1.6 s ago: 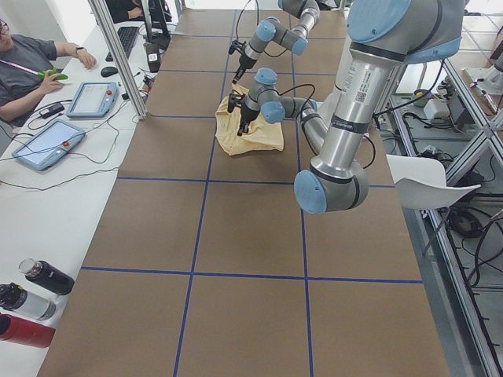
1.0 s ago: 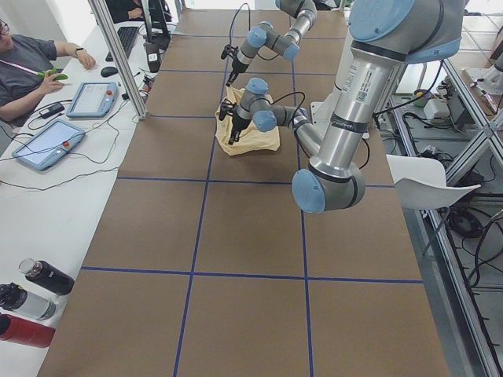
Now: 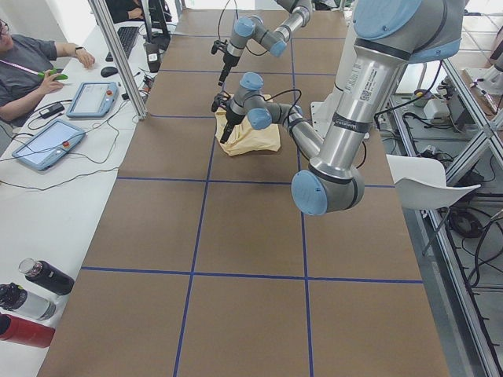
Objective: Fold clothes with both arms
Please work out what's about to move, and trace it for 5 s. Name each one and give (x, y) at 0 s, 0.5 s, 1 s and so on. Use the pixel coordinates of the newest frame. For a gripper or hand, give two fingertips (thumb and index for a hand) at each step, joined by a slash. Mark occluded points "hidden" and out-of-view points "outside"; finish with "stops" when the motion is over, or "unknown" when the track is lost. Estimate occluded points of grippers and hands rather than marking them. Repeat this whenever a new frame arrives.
yellow shirt: (246, 124) (246, 124) (246, 123) (246, 123) (246, 123) (246, 123) (236, 128) (225, 133) (213, 138) (210, 139) (209, 139)
robot's left gripper: (222, 143)/(227, 131) (232, 149)/(238, 134) (256, 155)/(261, 139) (273, 152)/(276, 138) (274, 149)/(275, 143) (265, 147)/(265, 146) (234, 150)/(234, 149) (191, 147)/(192, 147) (169, 140)/(169, 140) (165, 146)/(175, 136) (169, 148)/(181, 135)
robot's right gripper: (220, 87)/(224, 80) (228, 75)/(230, 67) (231, 70)/(233, 62) (231, 69)/(233, 61) (231, 70)/(233, 62) (231, 70)/(233, 62) (232, 70)/(234, 62) (232, 71)/(234, 62) (232, 71)/(234, 63) (231, 85)/(234, 77) (223, 108)/(228, 100)

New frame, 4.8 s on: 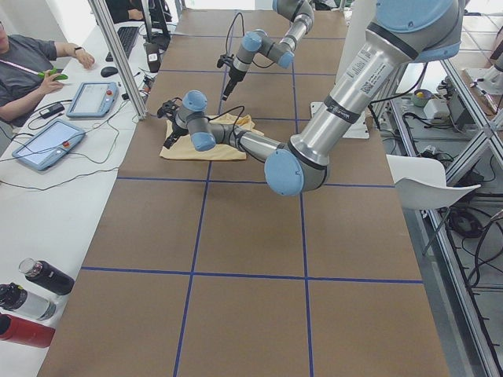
robot's right gripper: (225, 99)/(230, 91) (224, 114)/(229, 108) (225, 117)/(230, 111) (226, 118)/(229, 112) (226, 117)/(227, 115) (227, 116)/(227, 116) (224, 117)/(226, 113) (223, 118)/(227, 111) (223, 119)/(227, 112) (224, 120)/(227, 115) (227, 117)/(227, 116)

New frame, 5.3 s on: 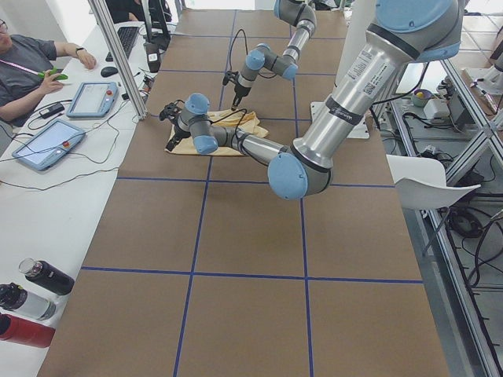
yellow shirt: (215, 134) (225, 123) (228, 119) stops
robot's left gripper: (170, 149)/(182, 137) (170, 149)/(182, 136) (171, 149)/(183, 136) (171, 149)/(183, 137) (171, 150)/(183, 137) (171, 151)/(183, 138) (172, 151)/(183, 138) (173, 151)/(185, 138) (173, 150)/(185, 137) (189, 140)/(198, 125) (235, 133)/(240, 117)
robot's right gripper: (233, 111)/(233, 111) (244, 98)/(244, 98) (244, 103)/(246, 97) (237, 115)/(240, 105) (237, 115)/(238, 111) (237, 113)/(238, 111) (236, 106)/(236, 105) (239, 99)/(239, 98) (238, 98)/(239, 91) (244, 87)/(245, 78) (248, 82)/(249, 73)

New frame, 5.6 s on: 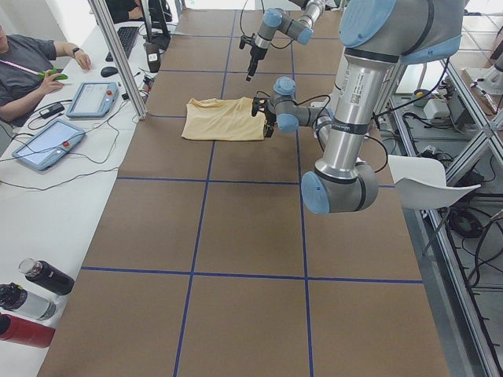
robot's left gripper: (267, 138)/(269, 123) (266, 139)/(268, 125) (262, 136)/(262, 126) (262, 139)/(261, 129) stops
robot's right gripper: (248, 82)/(249, 73) (248, 82)/(250, 74) (249, 83)/(250, 74) (249, 83)/(251, 75) (250, 83)/(251, 75) (250, 84)/(251, 75) (250, 84)/(251, 75) (252, 87)/(254, 78) (250, 97)/(254, 90) (250, 104)/(254, 98) (251, 105)/(254, 101)

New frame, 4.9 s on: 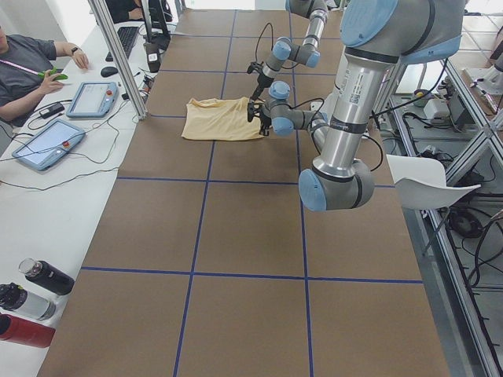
yellow shirt: (228, 119) (228, 119) (228, 119) (228, 119) (230, 119) (240, 115) (251, 111) (256, 110) (252, 112) (249, 115) (246, 116)
robot's left gripper: (261, 134)/(261, 133) (261, 134)/(261, 133) (261, 134)/(261, 133) (261, 133)/(261, 133) (261, 133)/(261, 132) (262, 127)/(262, 126) (272, 112)/(272, 111) (291, 103)/(291, 103) (282, 109)/(282, 108) (264, 110)/(264, 109) (247, 113)/(247, 112)
robot's right gripper: (251, 105)/(254, 101) (251, 105)/(253, 101) (250, 105)/(252, 102) (250, 105)/(252, 102) (250, 104)/(251, 104) (251, 103)/(251, 102) (266, 95)/(266, 95) (281, 84)/(281, 84) (272, 87)/(272, 87) (257, 88)/(257, 88) (248, 88)/(249, 88)

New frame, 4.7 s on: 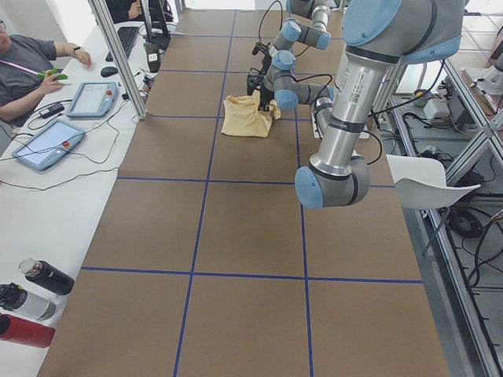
yellow shirt: (248, 115) (245, 116) (242, 117) (242, 117) (241, 116) (241, 116) (239, 115) (238, 115) stops
hand on the right: (83, 64)/(87, 67) (80, 65)/(85, 68) (78, 65)/(83, 68) (78, 66)/(82, 70) (77, 68)/(81, 71) (76, 69)/(81, 72) (75, 69)/(80, 73) (73, 70)/(79, 74) (72, 70)/(77, 74) stops
robot's left gripper: (259, 110)/(259, 109) (243, 114)/(243, 114) (230, 124)/(230, 123) (224, 129)/(225, 122) (211, 133)/(217, 119) (204, 138)/(212, 124) stops
robot's right gripper: (254, 87)/(254, 87) (246, 89)/(246, 89) (238, 94)/(238, 93) (229, 96)/(232, 91) (232, 96)/(237, 88) (247, 110)/(252, 100) (247, 112)/(249, 107) (227, 101)/(227, 101) (210, 105)/(212, 100) (204, 102)/(208, 92) (209, 90)/(213, 80)

